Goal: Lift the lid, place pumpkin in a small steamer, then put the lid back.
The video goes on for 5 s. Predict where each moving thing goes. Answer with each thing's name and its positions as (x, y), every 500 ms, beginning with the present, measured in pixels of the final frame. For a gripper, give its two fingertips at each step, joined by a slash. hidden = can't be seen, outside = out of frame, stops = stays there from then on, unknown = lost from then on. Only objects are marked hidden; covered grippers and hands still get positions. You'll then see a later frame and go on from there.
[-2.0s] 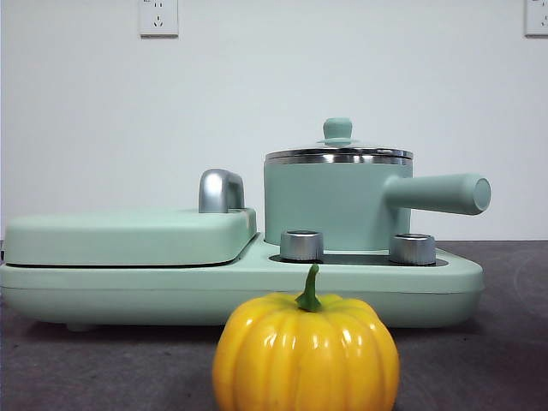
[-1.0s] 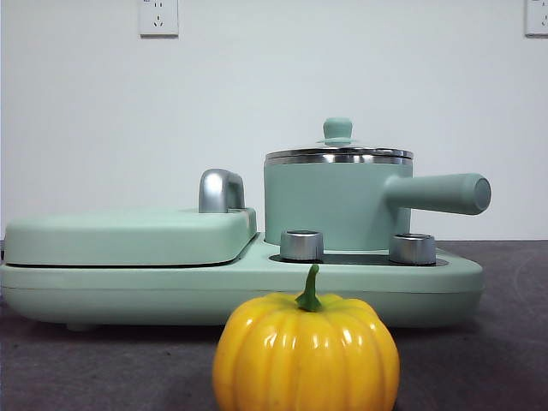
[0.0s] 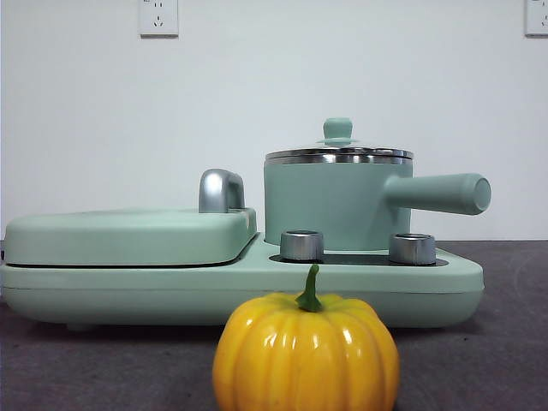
glass lid with green knob: (339, 146) (339, 146) (339, 146) (339, 146) (339, 146) (339, 146) (339, 146) (339, 146) (343, 123) (323, 108) (257, 123)
left gripper: outside outside outside (213, 51)/(264, 0) (279, 85)/(339, 49) (312, 124)/(371, 107) (327, 132)/(365, 127) (328, 131)/(357, 129) (331, 104)/(357, 101) (310, 88)/(337, 85) (250, 105)/(272, 103)

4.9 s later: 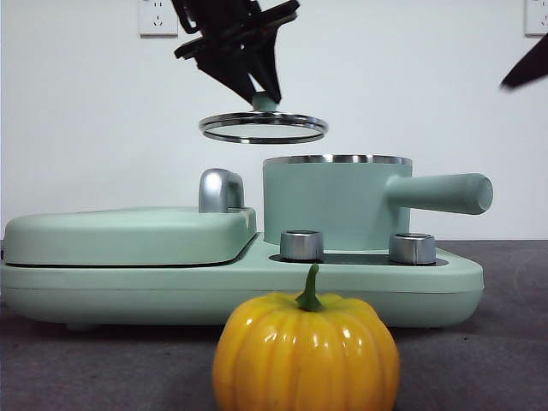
glass lid with green knob: (264, 123) (211, 124) (201, 122) (198, 122) (197, 123) (196, 124) (196, 124) (196, 124) (196, 124) (200, 125) (233, 122)
yellow pumpkin: (306, 356) (306, 356) (306, 356) (300, 313) (295, 145) (338, 101) (339, 176) hidden hidden hidden hidden
left gripper: (256, 104)/(278, 103) (204, 107)/(225, 106) (195, 105)/(216, 104) (192, 105)/(214, 104) (190, 106)/(213, 105) (189, 107)/(211, 106) (189, 107)/(211, 106) (189, 107)/(211, 106) (189, 107)/(211, 106) (193, 108)/(215, 107) (224, 104)/(248, 102)
right gripper: (503, 86)/(546, 158) (265, 148)/(382, 199) (229, 327)/(364, 313) (225, 362)/(365, 335) (240, 171)/(352, 170) (305, 115)/(367, 133) (310, 190)/(365, 199) (303, 201)/(365, 208) (296, 193)/(360, 199) (287, 148)/(349, 158) outside

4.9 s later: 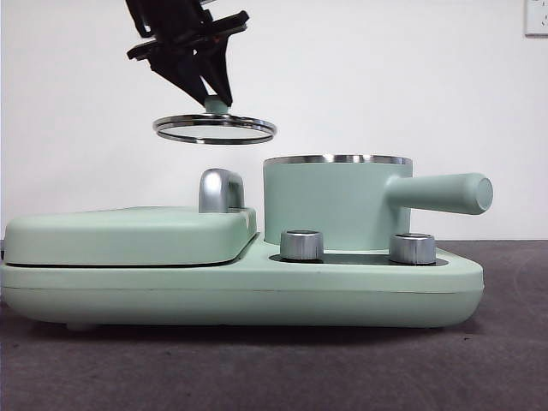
glass lid with green knob: (215, 124) (277, 116) (320, 122) (335, 136) (339, 144) stops
left gripper: (207, 107)/(230, 105) (266, 97)/(291, 94) (307, 102)/(335, 99) (324, 120)/(351, 117) (327, 130)/(354, 128) (324, 132)/(356, 130) (198, 17)/(257, 35) outside outside outside outside

